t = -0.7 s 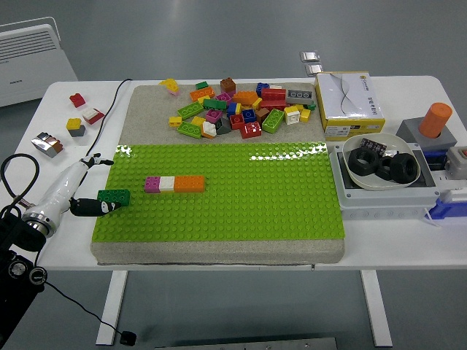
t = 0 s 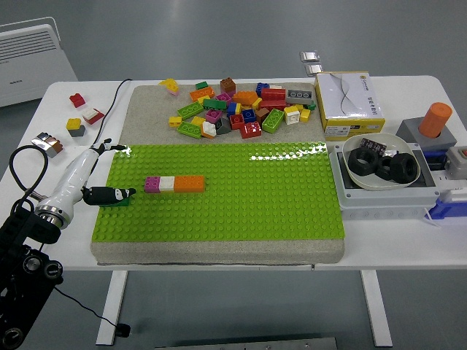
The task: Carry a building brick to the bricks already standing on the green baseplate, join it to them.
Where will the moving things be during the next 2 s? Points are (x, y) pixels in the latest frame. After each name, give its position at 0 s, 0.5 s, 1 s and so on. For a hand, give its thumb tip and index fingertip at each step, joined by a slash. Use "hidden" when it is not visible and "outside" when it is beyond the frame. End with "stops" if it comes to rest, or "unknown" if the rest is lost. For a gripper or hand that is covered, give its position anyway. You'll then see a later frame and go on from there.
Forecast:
white and black robot hand: (136, 191)/(127, 148) (132, 193)/(126, 156) (126, 198)/(124, 166) (116, 208)/(119, 178) (112, 206)/(115, 179)

